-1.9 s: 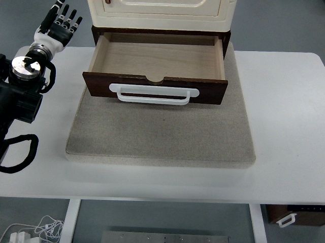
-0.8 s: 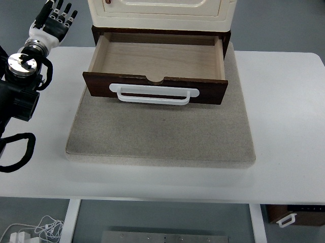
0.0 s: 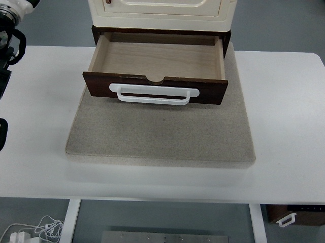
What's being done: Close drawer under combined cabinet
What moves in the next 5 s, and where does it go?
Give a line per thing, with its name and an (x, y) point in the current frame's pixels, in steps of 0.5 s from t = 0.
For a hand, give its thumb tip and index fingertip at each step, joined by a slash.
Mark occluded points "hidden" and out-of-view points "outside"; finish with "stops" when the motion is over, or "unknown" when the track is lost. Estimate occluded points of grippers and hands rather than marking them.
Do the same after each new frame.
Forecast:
dark wooden drawer with white handle: (156, 70) (156, 70) (156, 70) (156, 70) (156, 70) (156, 70) (156, 70) (156, 70) (157, 69) (158, 66) (159, 62)
black and white robot hand: outside outside outside outside (222, 33)/(264, 0) (193, 127)/(241, 93) (167, 173)/(214, 142) (153, 170)/(191, 142) (150, 159)/(184, 132) (153, 151)/(183, 124) (153, 139)/(181, 112)

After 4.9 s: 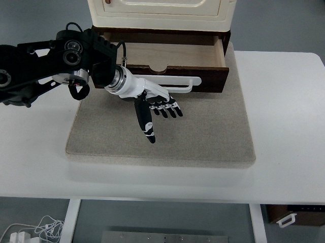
dark wooden drawer with white handle: (159, 63) (159, 57) (159, 53) (160, 50) stops
black and white robot hand: (153, 142)/(181, 115) (152, 119)/(175, 91) (145, 108)/(164, 82) (143, 99)/(160, 72) (145, 96)/(162, 68) (177, 78)/(200, 43) outside outside outside outside (54, 0)/(62, 0)

